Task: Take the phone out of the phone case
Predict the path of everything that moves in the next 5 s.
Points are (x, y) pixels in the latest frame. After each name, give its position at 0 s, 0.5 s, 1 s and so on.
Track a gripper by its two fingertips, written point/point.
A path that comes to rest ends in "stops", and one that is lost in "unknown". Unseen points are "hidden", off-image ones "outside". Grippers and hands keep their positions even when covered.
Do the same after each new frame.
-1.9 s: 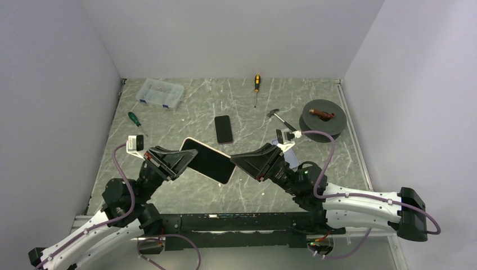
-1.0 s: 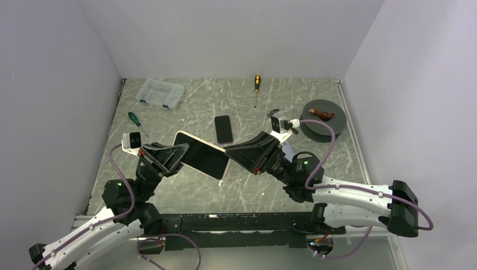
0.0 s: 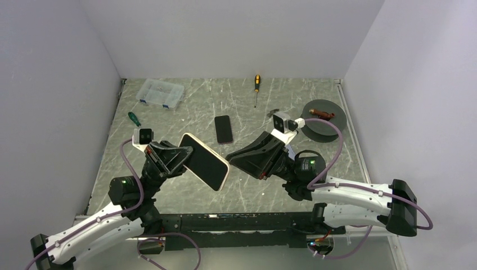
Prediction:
robot's right gripper: (230, 161)/(227, 158) (256, 169)/(248, 156) (225, 160)/(229, 154) (222, 158)/(225, 156) (227, 157)/(227, 156) (228, 156)/(228, 155) (229, 159)/(229, 158) (232, 160)/(230, 158) (232, 160)/(229, 157) (234, 170)/(230, 166) (244, 178)/(242, 175)

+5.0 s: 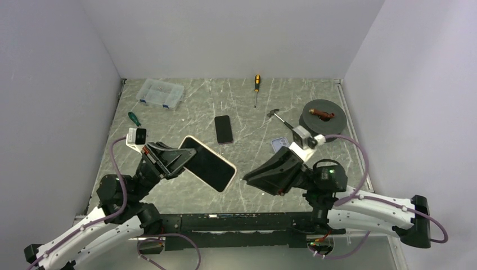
black-screen phone: (208, 163) (198, 155) (193, 151) (196, 151) stops
cream phone case: (208, 163) (198, 155) (193, 151) (196, 151) stops
robot's left gripper: (198, 148)/(197, 148) (187, 141)/(186, 141) (181, 140)/(181, 139) (185, 140)/(184, 140) stops
robot's right gripper: (248, 180)/(245, 177) (237, 171)/(236, 164) (234, 161)/(246, 160) (225, 168)/(238, 165) (219, 172)/(228, 169) (218, 172)/(226, 169) (219, 170)/(226, 169) stops

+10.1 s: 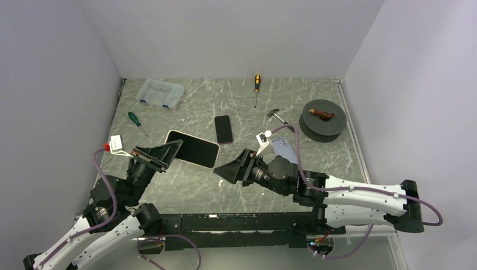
robot's left gripper: (181, 139)/(181, 139) (180, 139)/(180, 139) (179, 139)/(179, 139) (179, 139)/(179, 139) (179, 140)/(179, 139) (179, 140)/(180, 140) (180, 140)/(180, 140) (180, 139)/(180, 139) (181, 138)/(182, 137) (183, 137)/(183, 137) (195, 134)/(195, 134)
robot's right gripper: (215, 169)/(223, 170) (213, 168)/(222, 169) (215, 166)/(222, 167) (216, 165)/(223, 166) (216, 165)/(222, 166) (216, 165)/(222, 166) (215, 165)/(222, 166) (215, 164)/(222, 165) (215, 161)/(222, 163) (215, 160)/(221, 162) (221, 156)/(226, 157)

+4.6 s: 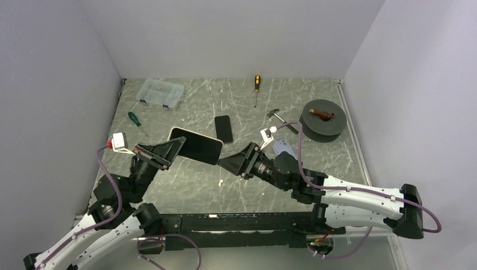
black-screen phone: (195, 146) (203, 148) (210, 149) (213, 151) (210, 154) (207, 150) (210, 149) (212, 150) (214, 151) (221, 156) (231, 162)
cream phone case: (195, 145) (203, 147) (210, 148) (213, 150) (210, 153) (207, 150) (210, 148) (212, 149) (214, 151) (221, 156) (231, 162)
robot's left gripper: (185, 137)/(185, 137) (197, 133)/(197, 133) (201, 138)/(201, 138) (206, 141)/(205, 141) (201, 142)/(199, 142) (189, 137)/(188, 138) (200, 137)/(199, 137) (201, 143)/(201, 143) (194, 149)/(196, 147) (183, 150)/(204, 152) (217, 162)/(237, 181)
robot's right gripper: (218, 160)/(223, 162) (222, 155)/(226, 156) (225, 158)/(224, 158) (230, 160)/(227, 159) (231, 158)/(227, 157) (221, 154)/(218, 153) (212, 157)/(213, 157) (214, 163)/(214, 163) (214, 161)/(215, 161) (231, 164)/(231, 164) (238, 173)/(239, 173)

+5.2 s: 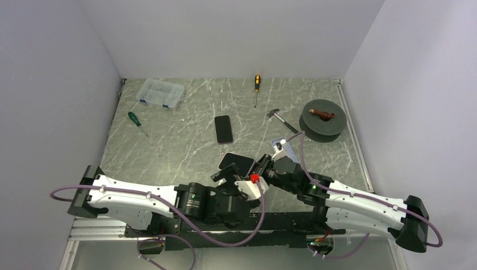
robot's left gripper: (229, 170)/(244, 192) (224, 161)/(240, 179) (233, 168)/(243, 183) (233, 167)/(240, 177) (231, 165)/(241, 179) (231, 167)/(240, 179) (236, 167)/(240, 173) (237, 163)/(242, 169) (240, 162)/(243, 167) (241, 164)/(241, 164) (239, 162)/(239, 162)

